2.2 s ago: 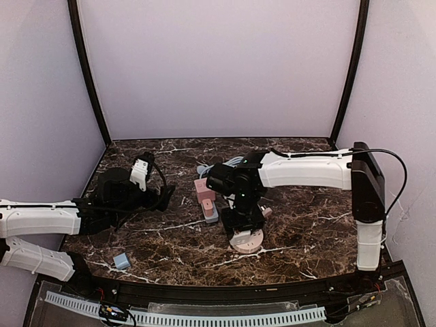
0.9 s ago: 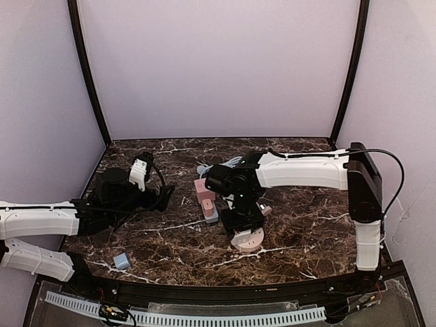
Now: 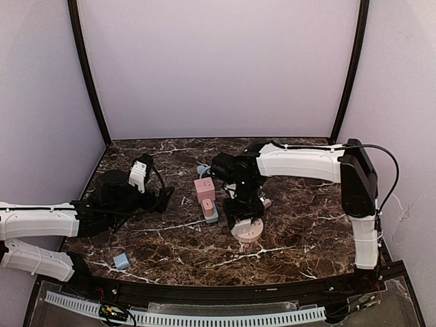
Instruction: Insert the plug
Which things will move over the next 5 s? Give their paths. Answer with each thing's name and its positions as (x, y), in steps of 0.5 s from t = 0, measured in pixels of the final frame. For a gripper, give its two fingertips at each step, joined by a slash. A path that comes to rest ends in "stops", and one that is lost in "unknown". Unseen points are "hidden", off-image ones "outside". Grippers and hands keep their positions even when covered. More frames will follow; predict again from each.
robot's left gripper: (149, 178)/(173, 188) (149, 178)/(174, 188) (149, 178)/(174, 188) (150, 178)/(175, 188) (155, 175)/(180, 184) (152, 173)/(178, 177) (149, 173)/(176, 172) (134, 214)/(160, 216) (109, 249)/(138, 248) (115, 270)/(142, 267) (124, 265)/(147, 263)
robot's right gripper: (232, 228)/(249, 224) (232, 227)/(249, 223) (226, 224)/(253, 217) (231, 211)/(259, 203) (250, 191)/(279, 186) (261, 191)/(289, 185) (264, 195)/(290, 189) (268, 190)/(295, 185) (271, 190)/(299, 184) (273, 191)/(301, 185) (276, 190)/(304, 185)

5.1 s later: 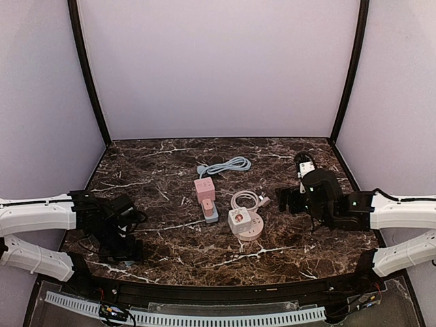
small blue plug: (125, 259) (127, 258) (133, 255) (148, 249) (176, 246) (198, 247) (205, 248) stops
robot's left gripper: (118, 264)/(144, 262) (119, 261)/(142, 260) (127, 257)/(145, 257) (141, 249)/(155, 250) (173, 246)/(187, 248) (192, 246)/(216, 249) (195, 214)/(219, 226) (199, 220)/(204, 245) (202, 236)/(193, 258) (205, 241)/(197, 259) (207, 242)/(202, 253)

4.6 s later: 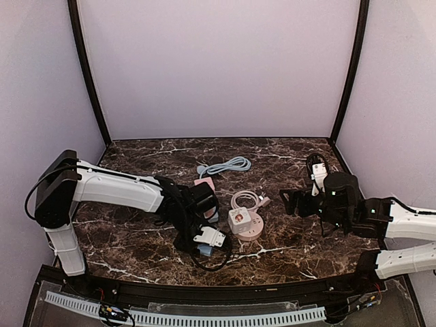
small blue plug: (206, 248) (208, 248) (212, 247) (221, 230) (230, 213) (231, 208) (230, 204) (229, 202) (229, 202) (231, 202) (243, 205)
robot's left gripper: (205, 242)/(198, 257) (207, 242)/(202, 253) (210, 240)/(206, 252) (213, 230)/(212, 242) (224, 208)/(226, 221) (224, 203)/(228, 216) (223, 197)/(228, 210) (225, 200)/(229, 213) (225, 200)/(229, 213) (223, 199)/(229, 212) (214, 190)/(229, 219)
robot's right gripper: (281, 191)/(307, 186) (281, 191)/(307, 185) (278, 194)/(304, 188) (268, 197)/(291, 191) (243, 187)/(261, 185) (227, 194)/(245, 194) (230, 198)/(246, 198) (224, 207)/(237, 205) (222, 208)/(233, 206) (225, 205)/(231, 205) (237, 208)/(243, 207)

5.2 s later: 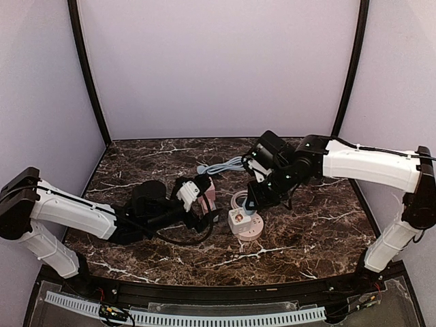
small blue plug: (249, 207) (258, 207) (257, 213) (256, 217) stops
robot's left gripper: (203, 183)/(222, 210) (194, 179)/(216, 203) (192, 180)/(214, 202) (193, 181)/(215, 204) stops
robot's right gripper: (248, 206)/(255, 205) (257, 205)/(264, 204) (255, 215)/(261, 213) (254, 218)/(260, 216) (254, 216)/(260, 214) (254, 216)/(260, 214) (258, 217)/(264, 216) (258, 219)/(264, 217) (257, 219)/(264, 217) stops

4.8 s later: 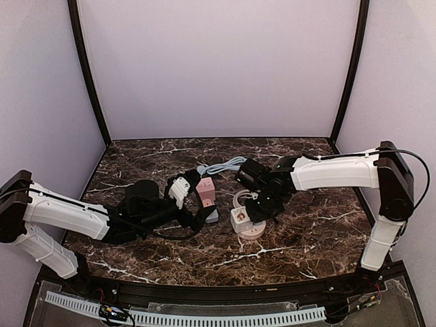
robot's left gripper: (195, 183)/(216, 207) (195, 183)/(216, 207) (195, 183)/(216, 207) (171, 169)/(196, 189) (115, 159)/(144, 166) (84, 173)/(110, 171) (84, 176)/(109, 174) (89, 176)/(113, 174) (93, 174)/(117, 173) stops
robot's right gripper: (255, 221)/(262, 219) (254, 218)/(262, 216) (251, 204)/(269, 199) (253, 171)/(283, 165) (276, 152)/(307, 151) (309, 154)/(336, 155) (319, 167)/(345, 165) (319, 172)/(343, 168) (320, 168)/(343, 166) stops

